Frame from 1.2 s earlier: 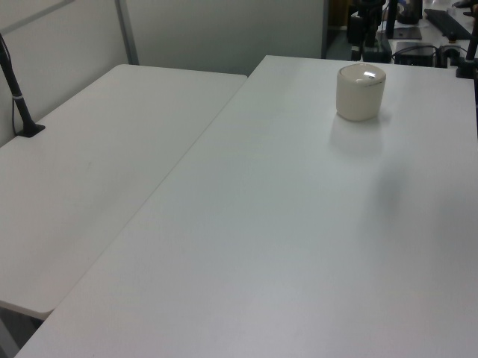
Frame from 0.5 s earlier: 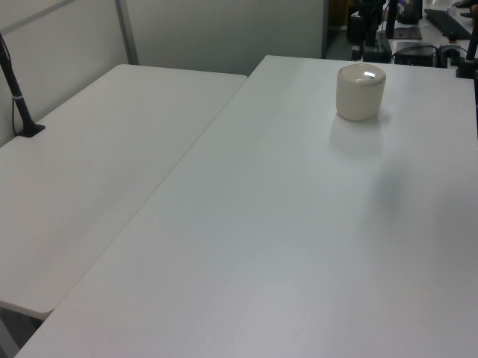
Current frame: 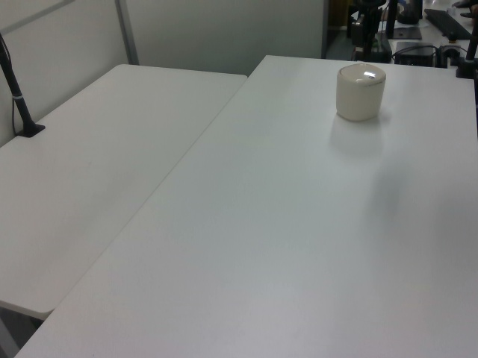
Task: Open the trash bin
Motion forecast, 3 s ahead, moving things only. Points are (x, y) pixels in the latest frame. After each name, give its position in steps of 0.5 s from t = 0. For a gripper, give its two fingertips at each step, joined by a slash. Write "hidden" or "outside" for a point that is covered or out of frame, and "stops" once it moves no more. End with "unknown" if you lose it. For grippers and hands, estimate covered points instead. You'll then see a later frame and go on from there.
cream trash bin lid: (362, 73) (362, 73) (362, 73) (362, 73) (361, 73) (358, 64) (353, 54)
robot gripper: (359, 60)/(361, 57) (369, 52)/(370, 49) (371, 52)/(372, 49) (368, 65)/(370, 62) (364, 75)/(367, 72) (360, 69)/(362, 66) (356, 63)/(358, 60)

